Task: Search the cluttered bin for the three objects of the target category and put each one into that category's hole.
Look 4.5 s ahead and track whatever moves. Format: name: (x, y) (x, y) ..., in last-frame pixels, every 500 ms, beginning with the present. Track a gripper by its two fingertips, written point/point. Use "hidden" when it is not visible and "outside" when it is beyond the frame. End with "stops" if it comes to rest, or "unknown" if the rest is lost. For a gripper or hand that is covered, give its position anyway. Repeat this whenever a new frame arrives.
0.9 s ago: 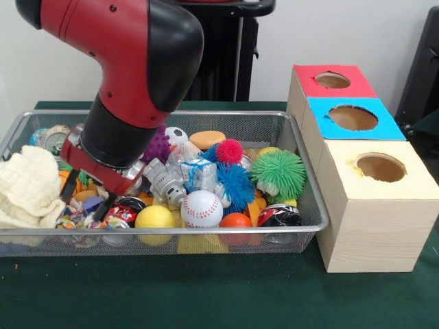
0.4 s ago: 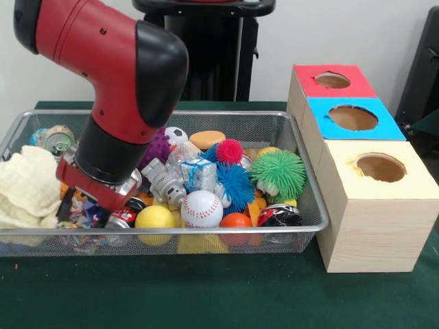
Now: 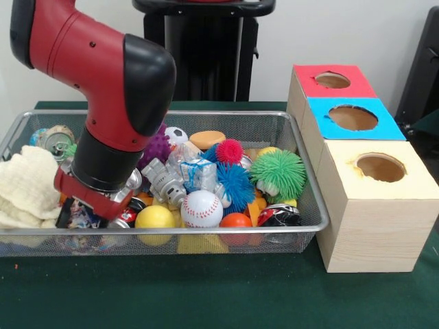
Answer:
multicolored crumpled wrapper: (81, 232) (81, 234) (80, 234) (77, 221) (64, 205) (41, 208) (53, 208) (68, 203) (67, 194) (48, 175)
cream knitted cloth: (27, 195) (31, 196) (31, 196) (27, 194) (20, 191) (17, 193) (22, 193) (24, 193) (26, 194) (27, 199)
gripper: (83, 245)/(60, 231) (72, 243)/(72, 243) (71, 243)/(71, 243) (71, 208)/(71, 208) (40, 185)/(40, 185) (3, 189)/(3, 189) (35, 196)/(35, 196) (72, 195)/(72, 195) (53, 178)/(53, 178) (41, 157)/(41, 157)

